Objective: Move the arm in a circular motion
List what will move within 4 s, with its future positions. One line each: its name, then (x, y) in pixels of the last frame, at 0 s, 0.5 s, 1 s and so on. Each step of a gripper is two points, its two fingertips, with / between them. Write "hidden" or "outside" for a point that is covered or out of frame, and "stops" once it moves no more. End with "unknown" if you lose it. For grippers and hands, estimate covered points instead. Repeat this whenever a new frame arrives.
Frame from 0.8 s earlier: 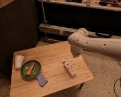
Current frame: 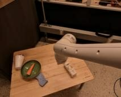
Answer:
robot's right gripper: (56, 63)/(55, 62) (39, 63)/(38, 62) (28, 59)/(28, 58) (35, 52)/(35, 51) (47, 46)/(46, 46) (59, 46)/(59, 45) (69, 49)/(69, 49) (72, 56)/(71, 56) (59, 65)/(59, 64)

